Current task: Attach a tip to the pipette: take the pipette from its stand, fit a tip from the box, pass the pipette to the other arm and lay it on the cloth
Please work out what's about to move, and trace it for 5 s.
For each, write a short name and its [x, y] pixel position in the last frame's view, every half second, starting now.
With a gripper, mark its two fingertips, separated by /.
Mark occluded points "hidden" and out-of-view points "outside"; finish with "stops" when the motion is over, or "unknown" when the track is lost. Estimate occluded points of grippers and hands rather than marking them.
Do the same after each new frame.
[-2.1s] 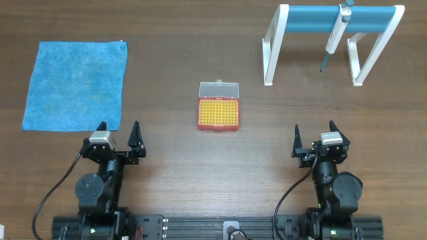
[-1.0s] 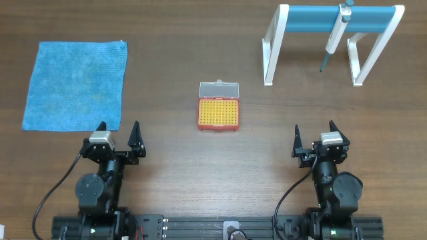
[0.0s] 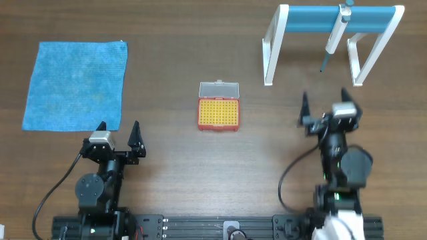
white and blue pipette: [338, 33] [338, 33] [338, 33] [338, 33] [340, 32] [344, 32] [328, 40] [283, 61] [238, 82] [211, 92] [211, 88]
robot's right gripper: [309, 90]/[343, 88] [320, 44]/[349, 49] [323, 39]/[351, 43] [324, 38]/[352, 41] [337, 39]/[340, 39] [335, 38]/[339, 39] [337, 39]/[342, 39] [235, 80]/[239, 77] [206, 103]/[209, 100] [206, 91]/[209, 89] [206, 89]/[209, 87]

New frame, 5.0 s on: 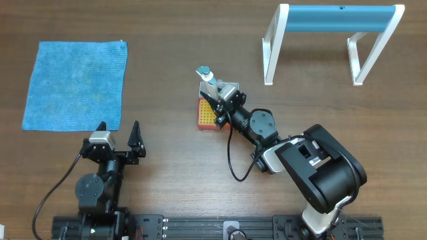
white and blue pipette: [211, 88] [213, 85] [213, 85] [212, 85] [211, 85] [212, 84] [214, 83] [212, 84] [202, 93] stops
robot's left gripper: [105, 120]/[135, 119] [105, 120]/[135, 119] [105, 120]/[135, 119] [105, 120]/[135, 119] [105, 120]/[135, 119] [105, 120]/[135, 119] [105, 120]/[135, 119] [105, 119]/[135, 119] [105, 120]/[135, 119] [115, 116]/[140, 118] [146, 121]/[142, 123]
robot's right gripper: [206, 89]/[209, 87] [208, 89]/[210, 86] [208, 89]/[210, 86] [206, 90]/[209, 88] [206, 89]/[208, 87] [207, 91]/[209, 88] [207, 87]/[210, 84] [210, 91]/[213, 89] [197, 112]/[200, 109] [195, 103]/[198, 100] [194, 109]/[197, 107]

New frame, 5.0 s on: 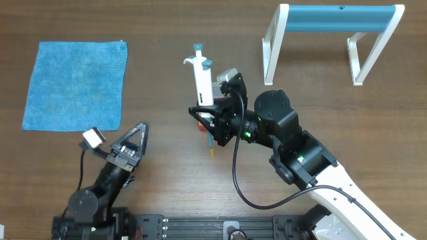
white and blue pipette: [204, 92] [203, 95] [204, 94] [190, 97] [166, 102] [69, 108] [46, 50] [64, 61] [74, 70] [76, 73] [74, 75]
yellow pipette tip: [211, 154] [213, 160] [210, 159] [201, 157] [189, 155] [103, 163] hidden hidden hidden hidden hidden
robot's left gripper: [146, 121]/[142, 123] [174, 81]/[172, 91] [213, 71]/[211, 78] [218, 70]/[218, 71] [160, 82]/[162, 79] [67, 100]/[72, 97] [38, 26]/[45, 25] [67, 41]/[73, 41] [77, 56]/[82, 56] [71, 56]/[92, 56] [40, 41]/[71, 38]
robot's right gripper: [194, 109]/[197, 107] [193, 113]/[195, 112] [192, 111]/[194, 109] [185, 120]/[200, 107] [247, 101]/[262, 93] [297, 116]/[323, 126] [296, 129]/[320, 144] [286, 130]/[309, 145] [284, 129]/[306, 146] [283, 124]/[305, 141] [285, 120]/[307, 136]

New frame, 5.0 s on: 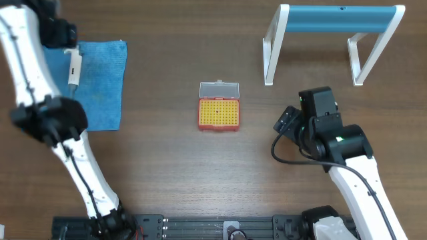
robot's left gripper: [40, 41]/[71, 38] [31, 89]/[73, 82] [72, 175]/[108, 168] [74, 181]/[110, 175] [85, 172]/[112, 168] [93, 111]/[123, 108] [100, 124]/[128, 119] stops
robot's right gripper: [285, 120]/[307, 136] [319, 116]/[348, 122] [336, 161]/[370, 166] [341, 165]/[376, 173] [341, 166]/[375, 174] [340, 166]/[375, 174] [340, 166]/[375, 174] [340, 166]/[375, 174] [360, 148]/[395, 163] [319, 111]/[347, 117] [303, 123]/[330, 125]

